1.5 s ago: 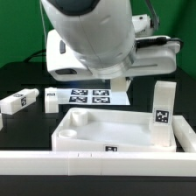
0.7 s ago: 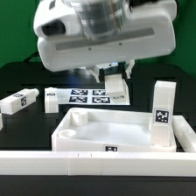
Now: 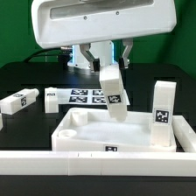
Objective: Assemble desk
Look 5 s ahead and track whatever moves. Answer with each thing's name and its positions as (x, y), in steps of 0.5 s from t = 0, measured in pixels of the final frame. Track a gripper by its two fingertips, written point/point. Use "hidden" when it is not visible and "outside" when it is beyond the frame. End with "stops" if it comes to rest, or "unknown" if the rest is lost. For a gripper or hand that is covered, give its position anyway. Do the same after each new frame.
white desk leg: (114, 92) (95, 90) (76, 87) (60, 86) (54, 92) (61, 97) (65, 97) (68, 100) (67, 104) stops
gripper: (99, 71)/(118, 68) (79, 56)/(98, 55) (73, 57)/(92, 56) (49, 52)/(68, 52) (44, 59)/(62, 60) (53, 63)/(70, 64) (56, 64)/(74, 65) (59, 67)/(76, 68) (59, 73)/(76, 74) (57, 74)/(75, 76) (46, 73)/(85, 76)

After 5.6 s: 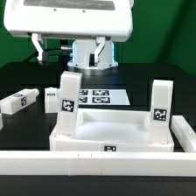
white desk leg: (69, 105) (69, 105) (73, 106) (73, 106) (73, 106) (73, 106) (73, 106) (75, 106) (77, 106) (80, 106) (80, 106)
white desk top: (112, 131) (112, 131) (115, 131) (115, 131) (115, 131) (118, 131) (118, 131) (122, 130) (125, 130) stops
gripper: (47, 63)/(88, 65) (62, 71)/(101, 69) (64, 75)/(104, 71) (57, 77)/(96, 73) (54, 83)/(95, 82) (64, 84)/(82, 83) (64, 84)/(82, 83) (66, 83)/(82, 84) (72, 83)/(83, 85) (70, 83)/(87, 86) (62, 85)/(96, 86)

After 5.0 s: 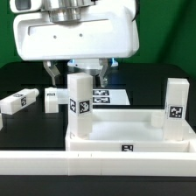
gripper: (62, 85)/(96, 86) (61, 87)/(101, 84) (59, 89)/(96, 84) (68, 88)/(86, 86) (68, 88)/(86, 87) (67, 88)/(84, 88) (71, 87)/(82, 90) (74, 87)/(83, 90) (64, 87)/(95, 91) (62, 89)/(102, 88) (62, 93)/(101, 89)

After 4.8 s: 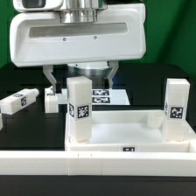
gripper: (61, 92)/(102, 89) (61, 93)/(98, 88) (71, 92)/(88, 90) (70, 91)/(88, 90) (69, 91)/(86, 91) (75, 90)/(88, 93) (67, 90)/(99, 94) (64, 90)/(104, 90) (59, 93)/(99, 89) (60, 94)/(94, 88) (69, 92)/(86, 90)

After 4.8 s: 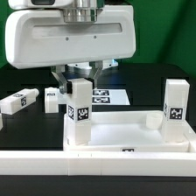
gripper: (66, 93)/(89, 89) (69, 92)/(87, 91) (69, 92)/(87, 92) (72, 91)/(86, 93) (77, 91)/(87, 94) (65, 91)/(96, 96) (65, 93)/(105, 94) (63, 96)/(103, 93) (68, 96)/(94, 93) (70, 95)/(87, 93) (69, 94)/(87, 94)

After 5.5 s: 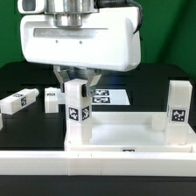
gripper: (70, 93)/(85, 95) (72, 93)/(83, 96) (63, 92)/(93, 98) (59, 94)/(98, 96) (59, 96)/(100, 94) (56, 98)/(93, 93) (67, 97)/(83, 94) (66, 96)/(84, 95) (67, 95)/(84, 96) (64, 94)/(89, 97) (60, 92)/(96, 96)

